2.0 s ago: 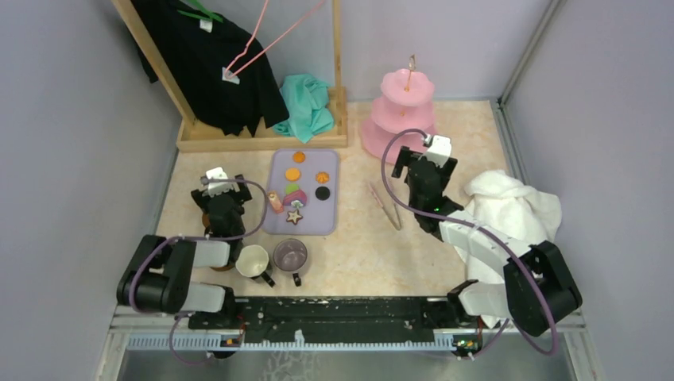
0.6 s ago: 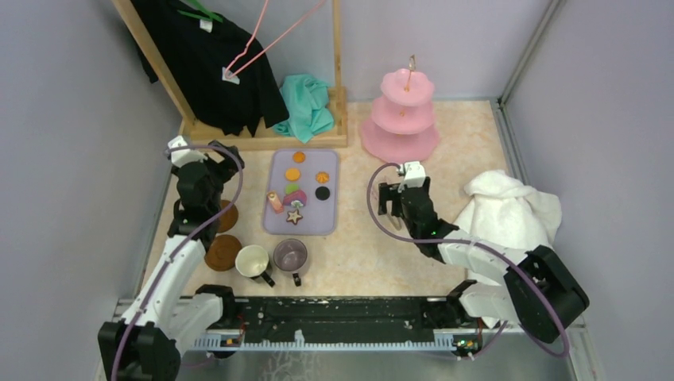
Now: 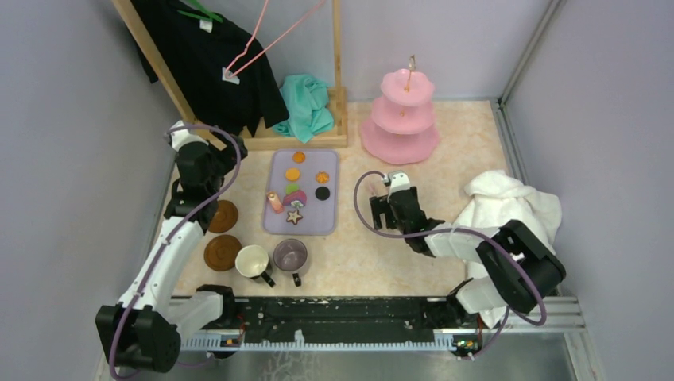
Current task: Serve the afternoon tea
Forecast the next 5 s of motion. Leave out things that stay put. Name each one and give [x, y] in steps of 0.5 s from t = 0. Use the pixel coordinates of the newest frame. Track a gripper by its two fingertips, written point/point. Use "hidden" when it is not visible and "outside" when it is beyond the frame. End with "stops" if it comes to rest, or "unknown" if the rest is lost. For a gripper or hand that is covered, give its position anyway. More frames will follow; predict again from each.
pink-tipped tongs: [383, 204] [383, 204] [380, 204] [379, 203] [363, 207] [334, 210] [320, 215] [316, 213] [311, 212] [309, 210] [317, 213]
robot's right gripper: [375, 213]/[400, 207] [375, 214]/[396, 208] [379, 210]/[388, 207] [378, 210]/[382, 209] [368, 215]/[371, 213] [339, 220]/[342, 217] [327, 224]/[332, 219] [322, 222]/[329, 216] [317, 218]/[325, 211] [315, 213]/[320, 208] [323, 219]/[327, 215]

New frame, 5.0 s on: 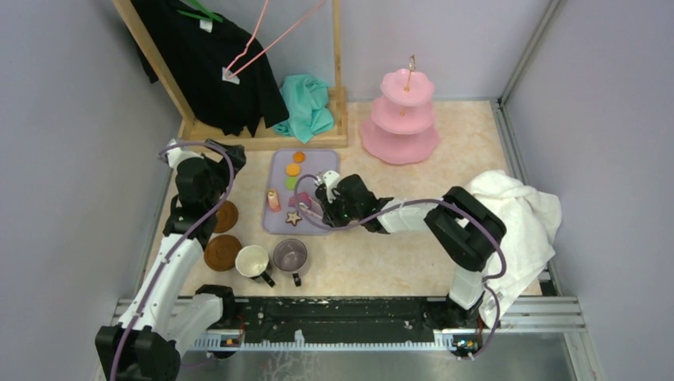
pink-tipped tongs: [318, 214] [328, 198] [378, 179] [403, 177] [415, 170] [419, 157] [421, 145] [420, 139] stops
purple cake slice: [299, 199] [310, 179] [370, 153] [400, 154] [414, 150] [419, 141] hidden hidden hidden hidden hidden
robot's right gripper: [324, 220]/[328, 215] [333, 204]/[338, 200] [379, 181]/[385, 181] [402, 179]/[409, 180] [414, 172]/[420, 174] [418, 163]/[424, 164] [419, 144]/[424, 145] [415, 140]/[420, 141] stops

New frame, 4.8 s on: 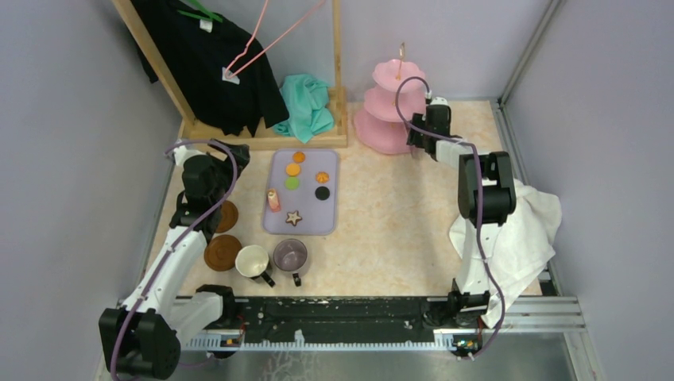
pink-tipped tongs: [415, 137] [416, 139] [414, 142] [414, 144] [416, 146] [417, 150] [418, 153] [418, 154] [418, 153] [419, 150] hidden
robot's right gripper: [410, 138]/[421, 140] [409, 141]/[421, 143] [410, 148]/[417, 149] [412, 150]/[419, 150] [413, 154]/[421, 155] [414, 155]/[421, 156] [414, 160]/[422, 160] [414, 159]/[421, 159] [415, 161]/[420, 161] [416, 153]/[421, 154] [419, 146]/[423, 146]

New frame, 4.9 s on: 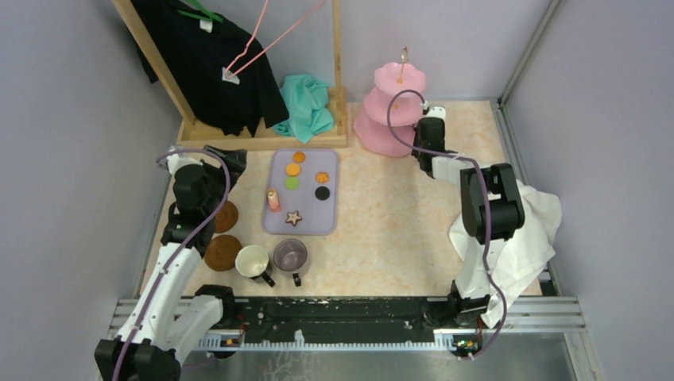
pink-tipped tongs: hidden hidden hidden hidden hidden [354, 221] [352, 220] [356, 221] [358, 220] [334, 210] [305, 200]
robot's right gripper: [419, 146]/[423, 146] [418, 142]/[422, 143] [422, 143]/[426, 143] [379, 179]/[383, 179] [354, 226]/[358, 225] [355, 231]/[362, 229] [351, 228]/[364, 224] [356, 225]/[361, 223] [366, 231]/[370, 230] [338, 214]/[342, 212] [306, 206]/[310, 202]

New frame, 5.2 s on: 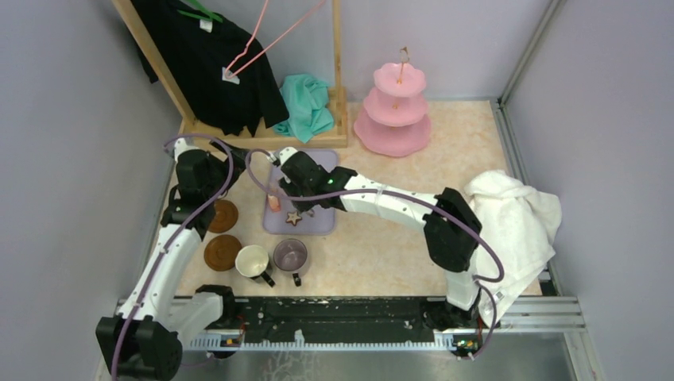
pink-tipped tongs: [296, 197] [286, 195] [284, 201] [284, 204] [285, 205] [287, 204] [294, 201] [318, 193] [352, 181] [371, 163] [374, 150]
robot's left gripper: [232, 171]/[248, 151] [214, 170]/[229, 147] [212, 170]/[227, 148] [212, 171]/[227, 148] [212, 171]/[227, 148] [212, 171]/[227, 148] [211, 171]/[226, 147] [210, 171]/[224, 148] [213, 168]/[229, 147] [218, 168]/[234, 147] [222, 163]/[236, 143]
robot's right gripper: [295, 204]/[300, 200] [289, 206]/[294, 203] [286, 212]/[292, 209] [286, 215]/[293, 212] [283, 214]/[291, 210] [285, 216]/[291, 213] [297, 214]/[302, 211] [314, 201]/[320, 198] [355, 186]/[360, 184] [371, 172]/[377, 171] [372, 160]/[377, 159]

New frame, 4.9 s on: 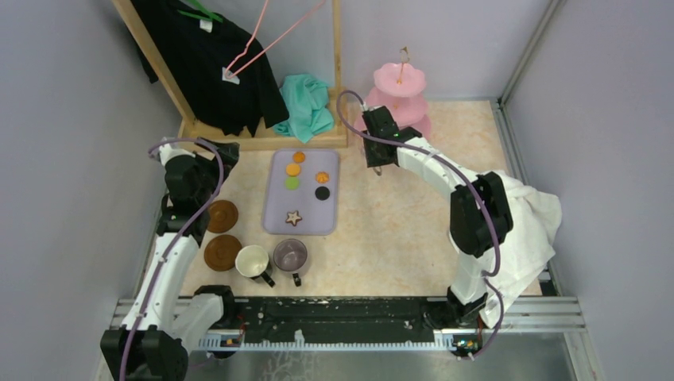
pink-tipped tongs: [374, 150] [376, 143] [379, 136] [379, 143] [379, 151] [380, 151] [380, 151] [381, 152] [382, 155] [366, 174] [344, 199]
robot's left gripper: [222, 164]/[236, 144] [228, 160]/[240, 140] [240, 159]/[253, 140] [241, 159]/[254, 140] [241, 159]/[254, 140] [241, 159]/[254, 140] [241, 159]/[255, 140] [241, 159]/[255, 140] [240, 158]/[253, 139] [236, 159]/[250, 140] [233, 162]/[247, 143]
robot's right gripper: [372, 162]/[377, 161] [374, 152]/[379, 151] [378, 148]/[383, 147] [376, 148]/[383, 147] [374, 149]/[384, 147] [375, 164]/[388, 163] [376, 164]/[382, 164] [378, 167]/[382, 167] [378, 168]/[383, 168] [376, 176]/[381, 176] [356, 212]/[359, 210]

